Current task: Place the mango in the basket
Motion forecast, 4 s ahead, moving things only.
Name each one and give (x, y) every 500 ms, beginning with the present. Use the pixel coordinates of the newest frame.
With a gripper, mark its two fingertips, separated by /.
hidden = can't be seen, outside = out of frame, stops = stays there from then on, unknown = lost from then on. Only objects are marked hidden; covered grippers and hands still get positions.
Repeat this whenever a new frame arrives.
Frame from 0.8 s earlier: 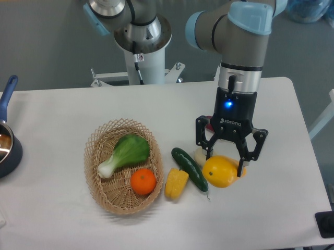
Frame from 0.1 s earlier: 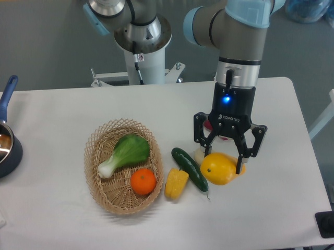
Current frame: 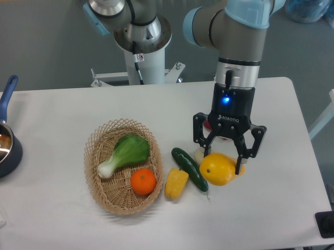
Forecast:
yellow mango: (220, 169) (202, 174) (148, 173) (122, 184) (108, 191) (108, 193) (110, 194) (113, 194) (113, 194)
gripper: (238, 171)/(217, 166) (221, 178)/(201, 173) (164, 178)/(147, 171) (132, 191)/(117, 183) (125, 200)/(111, 191) (125, 202)/(110, 192) (132, 205)/(106, 188) (169, 191)/(136, 177) (255, 158)/(212, 154)

